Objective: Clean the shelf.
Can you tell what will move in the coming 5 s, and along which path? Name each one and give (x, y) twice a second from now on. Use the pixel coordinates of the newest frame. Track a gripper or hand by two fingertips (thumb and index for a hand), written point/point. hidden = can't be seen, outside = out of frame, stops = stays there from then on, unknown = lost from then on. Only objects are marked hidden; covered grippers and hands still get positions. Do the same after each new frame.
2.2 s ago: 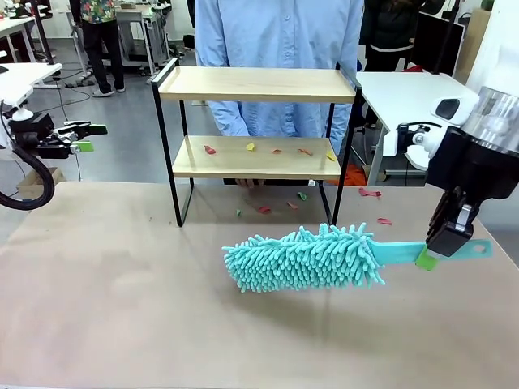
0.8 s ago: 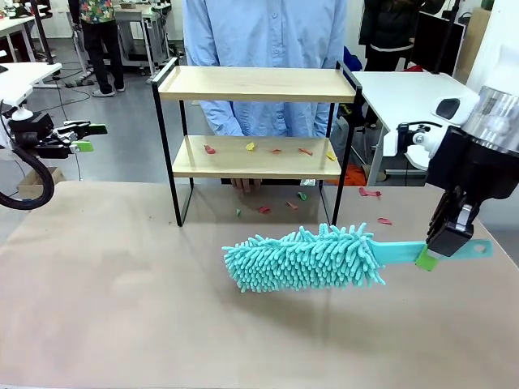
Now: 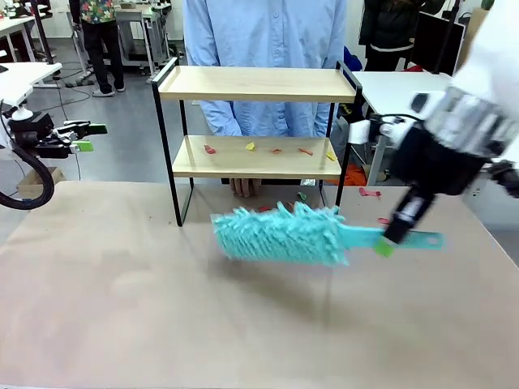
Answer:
turquoise microfiber duster: (316, 236) (260, 219) (251, 219) (236, 218) (218, 217) (201, 215) (204, 216) (234, 217) (290, 219) (320, 219) (319, 216)
robot's right gripper: (387, 252)/(384, 255) (295, 244)/(289, 246) (298, 243)/(292, 245) (255, 247)/(249, 248) (226, 236)/(220, 236) (194, 242)/(188, 242) (190, 248)/(184, 248) (232, 250)/(227, 250) (298, 259)/(293, 257) (334, 254)/(328, 253) (332, 247)/(326, 247)

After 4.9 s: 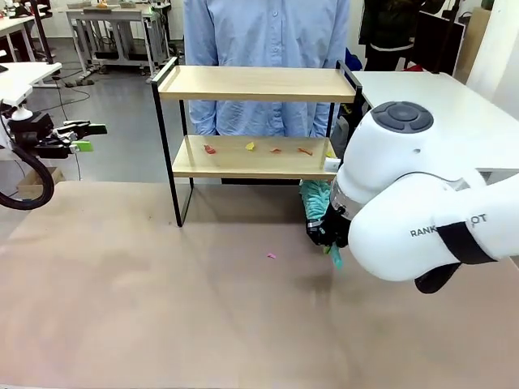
turquoise microfiber duster: (321, 217) (319, 216) (356, 237) (411, 282) (416, 277) stops
robot's right gripper: (332, 252)/(326, 251) (337, 240)/(331, 241) (424, 265)/(419, 268) outside outside stops

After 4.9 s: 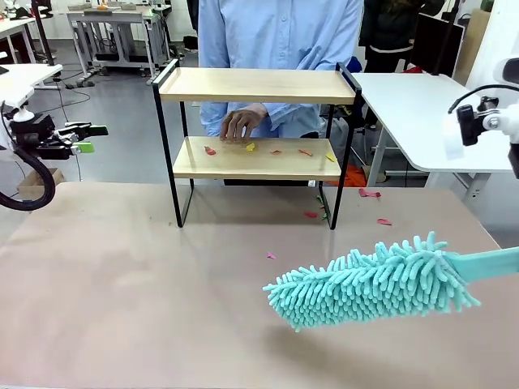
turquoise microfiber duster: (418, 276) (418, 276) (418, 276) (402, 263) (361, 229) (251, 184) (236, 185) (220, 174) (199, 154) (193, 148) (191, 152)
hand on the right: (230, 134)/(222, 140) (226, 135)/(219, 143) (224, 135)/(217, 141) (224, 135)/(217, 141) (225, 136)/(218, 144) (224, 132)/(217, 136) (247, 99)/(241, 107) outside outside outside outside
robot's right gripper: outside outside outside outside (445, 237)/(442, 243) (291, 209)/(283, 211) (273, 209)/(265, 211) (243, 200)/(235, 201) (195, 174)/(188, 173) (180, 166)/(174, 165) (173, 176)/(167, 174)

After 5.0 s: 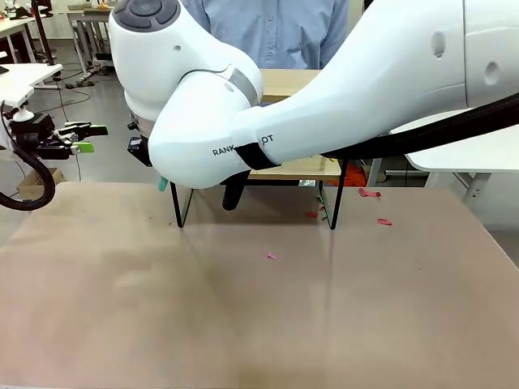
turquoise microfiber duster: (191, 152) (191, 154) (230, 151) (301, 152) (320, 148) (311, 151) (309, 181) (366, 230) (409, 268) (418, 277) (414, 273)
orange paper strip: hidden (305, 152) (305, 152) hidden (331, 204) (331, 204) (331, 204) hidden (331, 204) stops
yellow paper strip: (331, 156) (331, 156) (331, 156) hidden (315, 199) (315, 199) (315, 199) hidden (315, 199) stops
robot's right gripper: (173, 176)/(167, 174) (174, 179)/(168, 177) (222, 176)/(216, 174) (312, 183)/(306, 181) (327, 180)/(321, 178) (319, 173)/(313, 172) (364, 205)/(360, 206) (456, 250)/(453, 252) (517, 282)/(517, 286) stops

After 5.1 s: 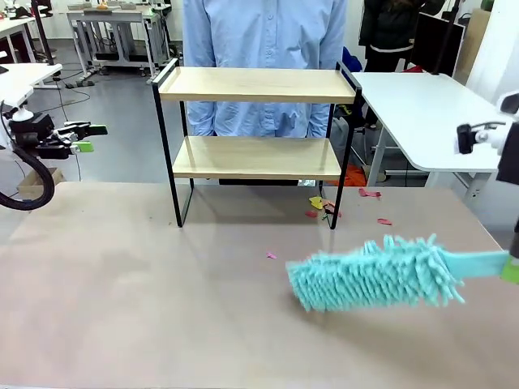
turquoise microfiber duster: (414, 271) (385, 247) (356, 222) (333, 203) (334, 204) (334, 204) (334, 204) (334, 204) (335, 204) (337, 207) (339, 209)
robot's left gripper: (93, 147)/(107, 130) (76, 145)/(96, 126) (66, 187)/(85, 162) (99, 213)/(115, 186) (98, 207)/(113, 180) (158, 216)/(172, 186) (222, 235)/(231, 203) (242, 234)/(248, 201) (273, 236)/(275, 211) (275, 232)/(277, 213) (276, 227)/(277, 221)
robot's right gripper: (515, 279)/(514, 283) (459, 202)/(459, 205) (431, 195)/(434, 199) (421, 202)/(425, 206) stops

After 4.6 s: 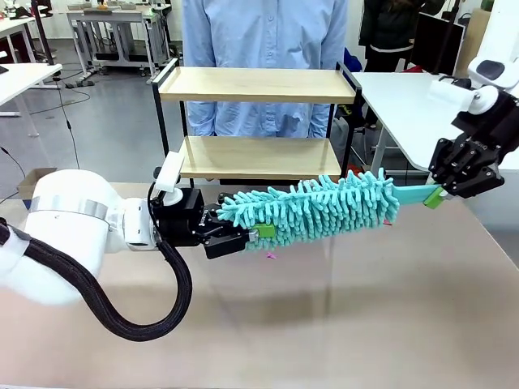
turquoise microfiber duster: (337, 207) (339, 209) (342, 212) (344, 214) (341, 207) (284, 42) (45, 6) (34, 39) (44, 68) (55, 98) (65, 127)
robot's left gripper: (276, 230)/(277, 215) (275, 226)/(276, 219) (275, 227)/(276, 220) (276, 228)/(277, 221) (274, 219)/(274, 213) (213, 66)/(212, 62) outside outside (42, 113)/(36, 112) (45, 133)/(40, 133) (51, 136)/(45, 136)
robot's right gripper: (424, 203)/(427, 207) (422, 199)/(433, 211) (442, 161)/(462, 179) outside outside stops

